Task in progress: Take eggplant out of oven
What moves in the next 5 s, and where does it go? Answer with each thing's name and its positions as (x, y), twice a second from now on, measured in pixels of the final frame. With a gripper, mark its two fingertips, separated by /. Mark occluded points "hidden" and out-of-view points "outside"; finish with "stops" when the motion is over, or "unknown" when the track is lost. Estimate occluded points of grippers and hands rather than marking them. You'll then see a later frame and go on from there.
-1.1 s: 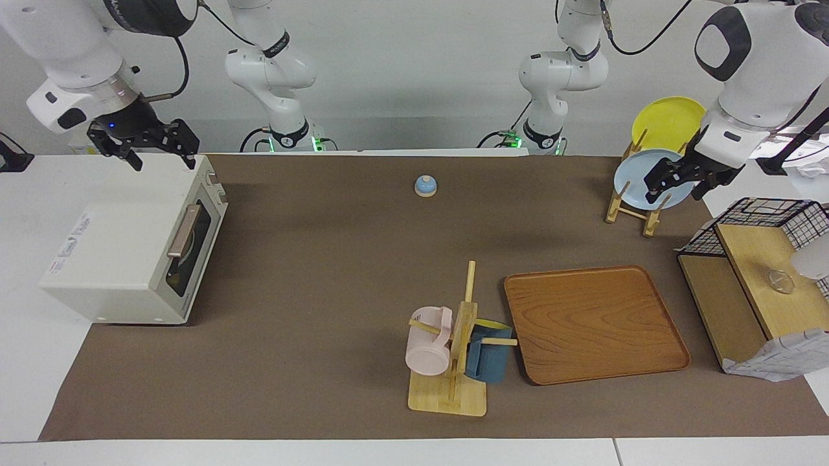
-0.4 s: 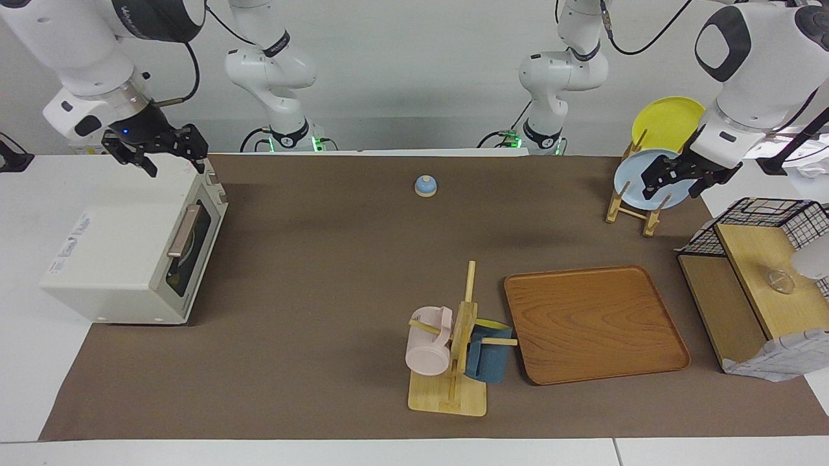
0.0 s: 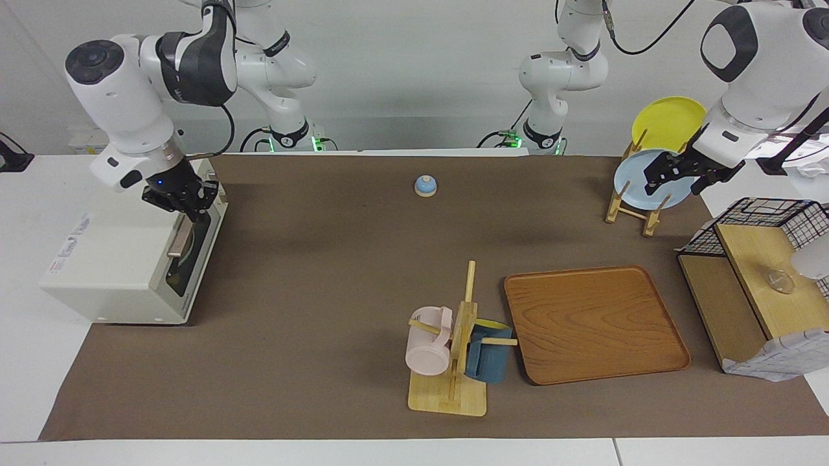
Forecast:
oven door with glass window: (189, 249) (189, 249) (189, 249) (193, 250) (217, 257) (233, 266) stops
pale green plate: hidden hidden hidden hidden (183, 250) (183, 250) (183, 250) (187, 251) (193, 252) (193, 253) (204, 254)
robot's right gripper: (200, 221)/(212, 220) (183, 224)/(183, 224) (189, 228)/(189, 228) (202, 231)/(202, 231) (256, 253)/(256, 253) (275, 272)/(276, 272) (279, 277)/(290, 277) (233, 249)/(254, 250) (225, 246)/(246, 247) (228, 247)/(240, 248) (243, 247)/(244, 247)

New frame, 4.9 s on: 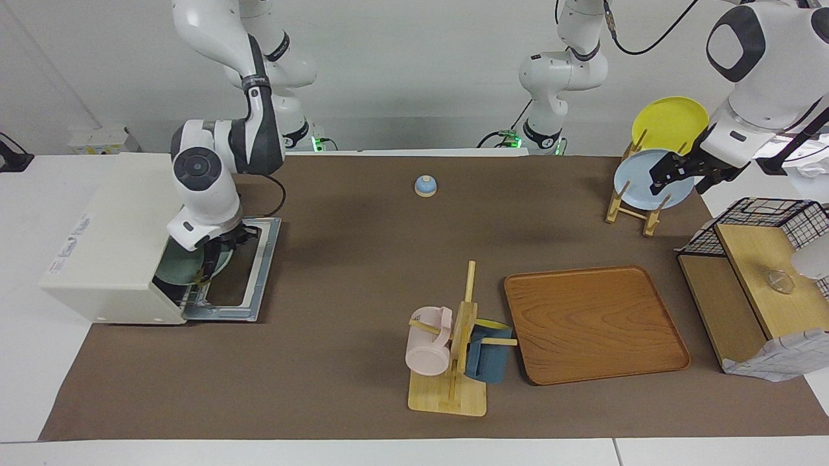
oven door with glass window: (234, 267) (234, 267) (234, 267) (234, 267) (234, 267) (234, 267) (234, 267) (231, 265) (217, 258) (189, 249) (189, 249)
pale green plate: (196, 254) (279, 249) (379, 247) (415, 252) stops
dark purple eggplant: (210, 258) (283, 254) (369, 251) (398, 255) (403, 256) (403, 256) (403, 256) (412, 261) (460, 279) (571, 316) (605, 335)
robot's left gripper: (657, 191)/(701, 188) (668, 190)/(711, 186) (669, 191)/(711, 187) (670, 200)/(710, 195) (611, 228)/(649, 219) (442, 246)/(476, 241) (403, 254)/(434, 249) (399, 257)/(415, 255) (437, 278)/(450, 273) (587, 317)/(602, 311) (600, 324)/(629, 313)
robot's right gripper: (238, 247)/(239, 247) (305, 238)/(306, 238) (420, 243)/(421, 244) (450, 249)/(456, 250) (387, 260)/(407, 264) (301, 270)/(302, 270) (280, 267)/(281, 267) (277, 267)/(278, 267) (256, 254)/(257, 254) (181, 233)/(191, 232) (168, 203)/(214, 198)

